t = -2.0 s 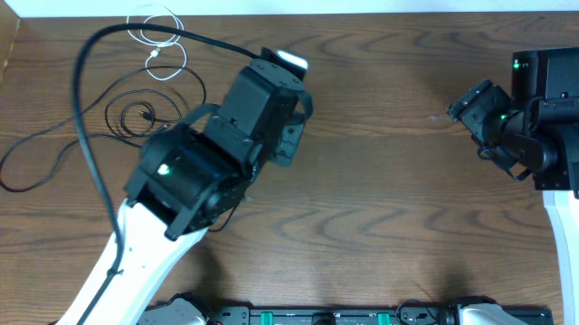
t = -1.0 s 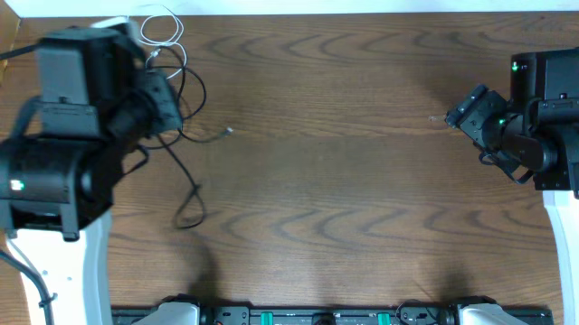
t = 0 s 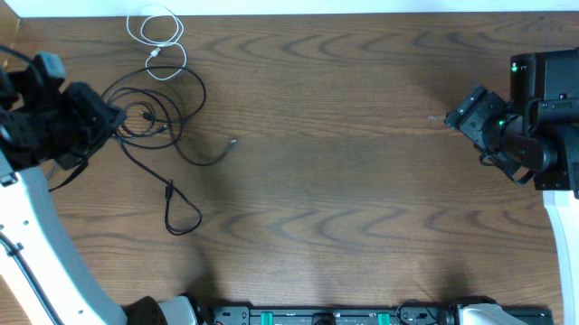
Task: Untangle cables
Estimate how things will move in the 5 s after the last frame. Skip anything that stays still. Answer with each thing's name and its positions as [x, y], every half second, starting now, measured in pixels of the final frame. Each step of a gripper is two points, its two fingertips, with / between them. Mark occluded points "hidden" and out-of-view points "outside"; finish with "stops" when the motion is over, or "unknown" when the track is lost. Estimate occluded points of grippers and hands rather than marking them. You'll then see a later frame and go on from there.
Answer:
black USB cable: [166, 161] [144, 178] [131, 188] [113, 190] [110, 195] [106, 199] [104, 202] [103, 203] [97, 208] [85, 214] [84, 213]
robot's left gripper: [119, 117]/[121, 116] [86, 146]/[87, 145] [57, 174]/[58, 172] [15, 211]/[16, 209] outside/[11, 213] [8, 218]/[26, 181] [60, 218]/[75, 178] [86, 249]/[99, 213] [74, 239]/[74, 238] [38, 260]/[39, 258] [74, 238]/[75, 236]
robot's right gripper: [454, 111]/[489, 141] [454, 111]/[490, 141] [453, 111]/[490, 141] [454, 107]/[490, 137] [450, 107]/[486, 136] [436, 109]/[474, 136] [429, 111]/[467, 136] [427, 113]/[467, 135] stops

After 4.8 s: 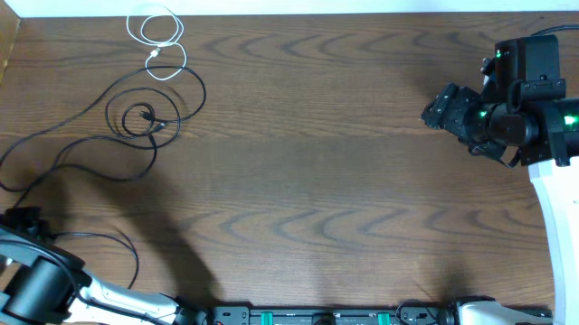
black USB cable: [83, 214] [85, 213] [86, 213] [87, 214] [87, 214] [87, 214] [90, 210] [91, 203] [85, 204] [84, 212] [85, 214]
robot's left gripper: [54, 240]/[55, 238] [74, 239]/[76, 229] [39, 265]/[51, 217] [86, 275]/[101, 231] [105, 252]/[121, 218] [114, 251]/[126, 225] [127, 224]/[128, 222] [109, 206]/[109, 204] [76, 215]/[75, 214] [86, 254]/[72, 223] [80, 248]/[62, 210]
robot's right gripper: [427, 112]/[465, 132] [412, 115]/[451, 134] [401, 118]/[442, 135] stops

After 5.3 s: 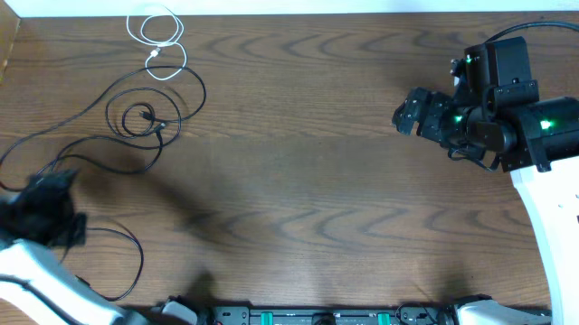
robot's left gripper: [85, 210]/[78, 170] [178, 187]/[211, 162] [196, 187]/[236, 171] stops
robot's right gripper: [397, 115]/[444, 134] [373, 131]/[423, 142] [399, 169]/[454, 177] [453, 232]/[513, 236] [456, 235]/[516, 239] [456, 235]/[516, 239] [469, 231]/[533, 240] [502, 228]/[569, 244] [451, 195]/[509, 198] [432, 179]/[484, 177] [434, 181]/[484, 183]

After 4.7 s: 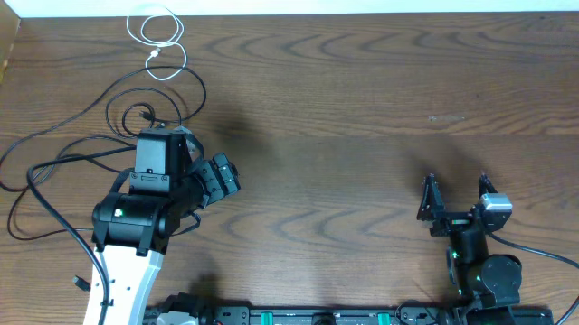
robot's left gripper: [195, 188]/[235, 171] [195, 188]/[235, 171] [195, 188]/[235, 171] [194, 188]/[235, 171] [194, 189]/[235, 172] [193, 194]/[235, 182] [190, 185]/[235, 187] [188, 191]/[234, 198] [187, 188]/[232, 192] [174, 184]/[220, 183] [170, 184]/[216, 182]

